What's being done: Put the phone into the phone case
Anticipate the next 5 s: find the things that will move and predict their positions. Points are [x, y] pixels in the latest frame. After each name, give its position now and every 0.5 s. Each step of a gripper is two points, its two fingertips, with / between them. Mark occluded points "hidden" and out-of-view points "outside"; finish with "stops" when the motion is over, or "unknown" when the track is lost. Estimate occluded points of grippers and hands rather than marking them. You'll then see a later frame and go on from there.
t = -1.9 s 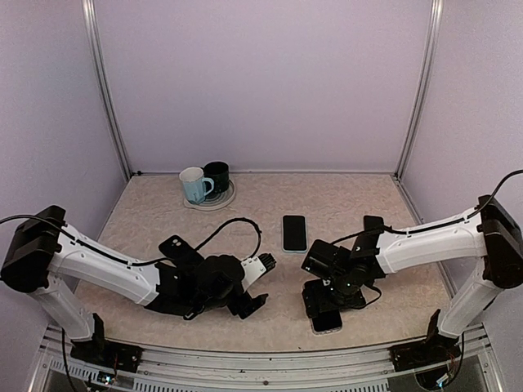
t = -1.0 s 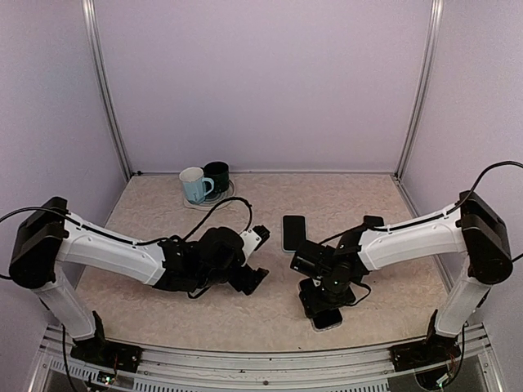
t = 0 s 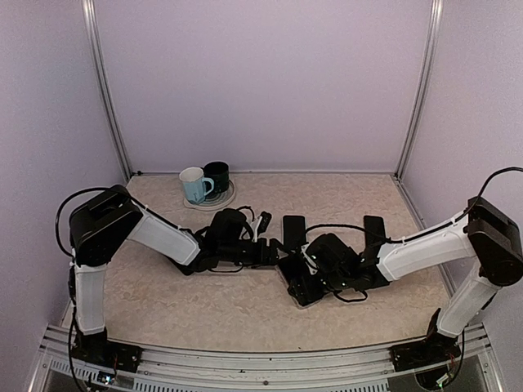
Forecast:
phone in clear case: [299, 281] [296, 282] [297, 282] [296, 282] [298, 281] [299, 278] [291, 275] [284, 273] [285, 276] [285, 281] [286, 281]
robot's left gripper: [278, 258]/[292, 255] [280, 264]/[288, 261] [286, 260]/[289, 259] [291, 255]/[294, 258] [294, 257]/[295, 262] [296, 253]/[297, 259] [286, 249]/[288, 251] [269, 249]/[272, 249] [278, 253]/[280, 258] [281, 259]/[282, 266] [283, 260]/[284, 266]
robot's right gripper: [290, 289]/[311, 280] [295, 277]/[305, 273] [294, 274]/[313, 266] [301, 293]/[312, 277] [300, 291]/[300, 290] [301, 287]/[302, 284] [297, 281]/[303, 273] [278, 266]/[300, 252] [296, 278]/[307, 254] [294, 289]/[296, 268] [292, 284]/[292, 277]

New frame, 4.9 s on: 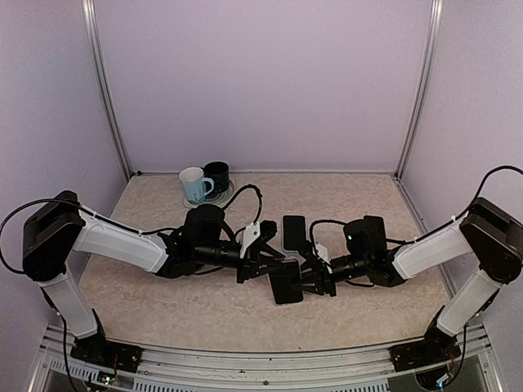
phone in clear case: [286, 282] [284, 277] [285, 274] [286, 274] [288, 275] [289, 275] [289, 265] [284, 249] [283, 243] [287, 228] [293, 218]
robot's left gripper: [283, 260]/[284, 266] [282, 260]/[283, 274] [274, 262]/[276, 273] [278, 266]/[280, 273] [283, 268]/[283, 270] [283, 268]/[284, 270] [283, 251]/[284, 254] [279, 233]/[284, 260] [279, 244]/[282, 264] [281, 241]/[283, 259] [292, 248]/[293, 252]
robot's right gripper: [292, 285]/[292, 275] [291, 282]/[291, 277] [291, 279]/[291, 272] [290, 279]/[291, 270] [288, 279]/[289, 271] [292, 278]/[293, 259] [291, 277]/[291, 271] [293, 264]/[292, 259] [294, 255]/[293, 251] [298, 242]/[297, 238] [303, 233]/[302, 229]

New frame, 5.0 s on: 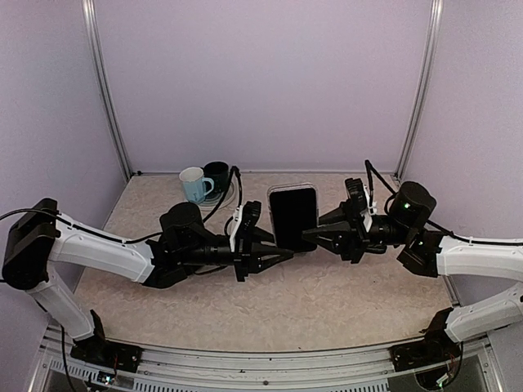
phone in clear case: [293, 218] [294, 222] [294, 226] [295, 230] [294, 233] [291, 229] [275, 207] [272, 208] [279, 223] [287, 224] [295, 218]
robot's left gripper: [292, 248]/[293, 253] [293, 243]/[294, 258] [293, 244]/[293, 251] [288, 223]/[290, 241] [289, 215]/[292, 234] [287, 220]/[288, 224] [265, 187]/[267, 188] [262, 191]/[264, 192] [273, 208]/[274, 210] [278, 220]/[279, 224] [268, 212]/[274, 235]
robot's right gripper: [303, 234]/[302, 230] [302, 235]/[302, 231] [304, 238]/[303, 234] [305, 246]/[304, 242] [304, 248]/[303, 244] [303, 245]/[302, 241] [279, 235]/[295, 201] [263, 222]/[287, 193] [286, 235]/[288, 214] [287, 239]/[286, 237] [297, 227]/[296, 223]

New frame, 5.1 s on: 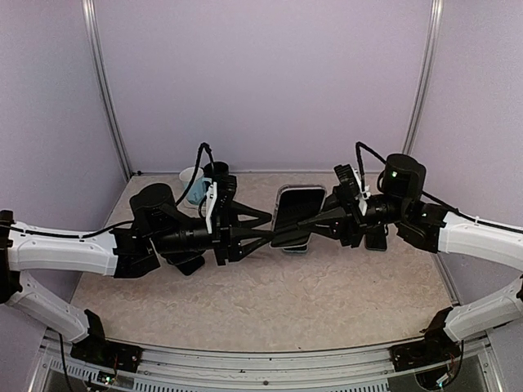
phone in clear case: [297, 216] [300, 212] [304, 208] [318, 196] [326, 223] [328, 229] stops
black phone case: [181, 255] [181, 255] [181, 255] [181, 255] [181, 255] [181, 255] [181, 255] [181, 255] [181, 257] [226, 279] [290, 298]
robot's left gripper: [270, 218]/[274, 235] [282, 228]/[283, 233] [288, 232]/[290, 237] [243, 196]/[268, 212] [235, 201]/[261, 214] [224, 202]/[252, 212] [187, 239]/[216, 246] [180, 258]/[202, 262] [197, 263]/[201, 264] [250, 290]/[251, 291] [310, 316]/[310, 317]
robot's right gripper: [299, 224]/[298, 220] [303, 221]/[302, 217] [303, 219]/[302, 216] [326, 199]/[327, 198] [328, 225]/[329, 225] [332, 226]/[337, 229] [343, 217]/[350, 219] [336, 211]/[344, 211] [335, 216]/[344, 216] [348, 210]/[360, 209] [371, 217]/[387, 217]

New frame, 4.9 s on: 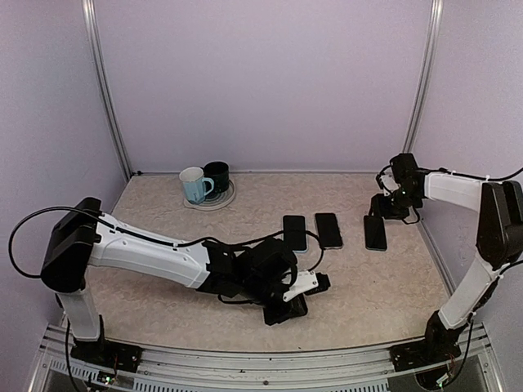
black phone case: [289, 297] [298, 304] [306, 302] [314, 299] [321, 302] [327, 306] [329, 310] [329, 310] [329, 310] [318, 301] [315, 285]
robot's left gripper: [302, 314]/[302, 314] [311, 320]/[311, 331] [298, 273]/[304, 288] [286, 301]/[290, 310] [309, 305]/[313, 313] [309, 307]/[311, 316] [322, 308]/[323, 319] [299, 258]/[307, 267] [294, 272]/[302, 283] [292, 281]/[299, 290] [282, 276]/[290, 284]
robot's right gripper: [370, 215]/[385, 215] [366, 230]/[389, 229] [363, 229]/[387, 230] [365, 230]/[384, 230] [370, 226]/[387, 226] [362, 236]/[388, 235] [360, 243]/[386, 241] [343, 255]/[363, 251] [339, 307]/[355, 307] [328, 293]/[328, 293] [327, 277]/[328, 277]

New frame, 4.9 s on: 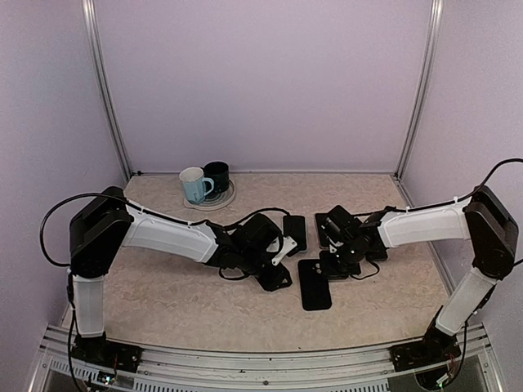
bare black phone: [373, 243] [373, 243] [373, 243] [373, 243] [373, 243] [373, 241] [367, 236] [353, 231] [328, 262] [325, 280] [323, 285]
robot's left gripper: [283, 276]/[290, 285] [276, 270]/[284, 278] [265, 239]/[277, 250] [262, 238]/[274, 248] [262, 238]/[274, 249] [275, 276]/[284, 291] [294, 282]/[302, 297] [301, 288]/[307, 302] [261, 239]/[274, 249] [252, 240]/[267, 249] [252, 241]/[266, 250]
robot's right gripper: [326, 276]/[326, 276] [327, 265]/[349, 263] [357, 235]/[385, 235] [361, 245]/[387, 243] [364, 245]/[383, 243] [363, 244]/[382, 243] [359, 238]/[379, 237] [341, 233]/[362, 230] [315, 269]/[338, 265] [312, 285]/[336, 280] [311, 287]/[334, 282]

